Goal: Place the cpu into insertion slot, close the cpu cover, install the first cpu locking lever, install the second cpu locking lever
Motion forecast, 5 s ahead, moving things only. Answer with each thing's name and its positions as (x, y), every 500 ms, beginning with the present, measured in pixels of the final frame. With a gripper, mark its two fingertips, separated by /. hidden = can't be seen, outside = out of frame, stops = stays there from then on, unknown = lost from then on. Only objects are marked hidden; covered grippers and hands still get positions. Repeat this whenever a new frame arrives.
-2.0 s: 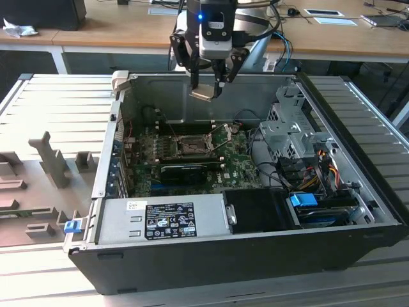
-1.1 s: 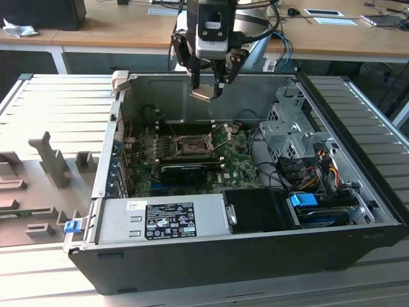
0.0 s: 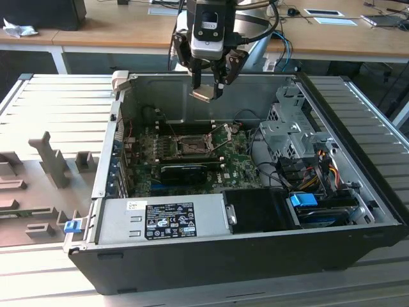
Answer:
gripper: (217, 102)/(198, 94) (217, 103)/(199, 94) (217, 103)/(199, 94) (217, 104)/(200, 94) (217, 105)/(201, 95) (216, 106)/(202, 95) (216, 107)/(204, 95) (216, 108)/(205, 96) (216, 108)/(204, 96) (215, 110)/(205, 98) (214, 113)/(206, 99)

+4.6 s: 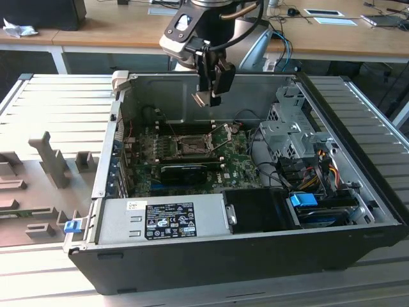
square silver CPU: (206, 98) (206, 100) (207, 101) (207, 103) (207, 104) (208, 106) (208, 107) (208, 109) (207, 111) (207, 113) (207, 115)
gripper: (215, 111)/(205, 98) (214, 113)/(206, 100) (214, 114)/(206, 101) (213, 116)/(207, 102) (212, 117)/(208, 103) (211, 119)/(209, 105) (210, 121)/(210, 107) (209, 122)/(211, 109) (209, 125)/(211, 111) (208, 127)/(211, 113) (209, 129)/(209, 115)

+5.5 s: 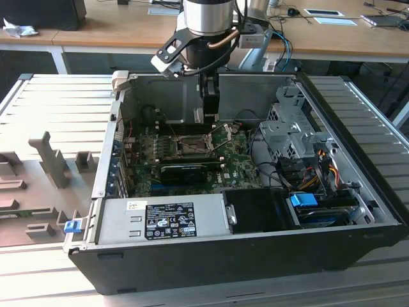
square silver CPU: (206, 116) (206, 116) (204, 118) (203, 122) (202, 123) (202, 124) stops
gripper: (210, 129)/(208, 115) (210, 129)/(207, 115) (208, 131)/(205, 117) (206, 136)/(204, 122) (206, 136)/(204, 122) (206, 137)/(203, 123) (206, 138)/(203, 124) stops

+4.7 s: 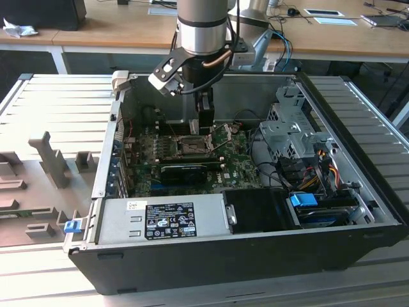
square silver CPU: (201, 127) (201, 127) (201, 127) (201, 128) (201, 128) (200, 129) (200, 131) (199, 132) (198, 133) stops
gripper: (205, 140)/(203, 126) (205, 140)/(203, 127) (205, 141)/(203, 127) (205, 141)/(203, 127) (205, 142)/(203, 128) (204, 144)/(202, 130) (203, 144)/(201, 131) (203, 145)/(201, 131) (201, 145)/(199, 131) (200, 146)/(198, 132) (199, 148)/(197, 135)

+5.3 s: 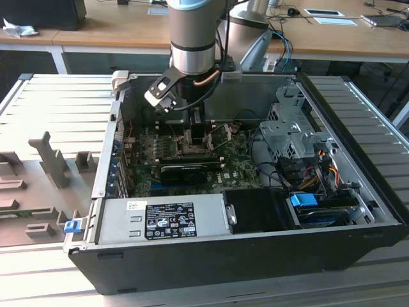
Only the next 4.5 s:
square silver CPU: (196, 136) (195, 137) (195, 138) (195, 139) (195, 139) (194, 140) (193, 142) stops
gripper: (199, 150)/(197, 137) (198, 151)/(196, 138) (198, 152)/(196, 138) (198, 152)/(196, 139) (197, 151)/(195, 138) (197, 154)/(195, 141) (196, 156)/(195, 142) stops

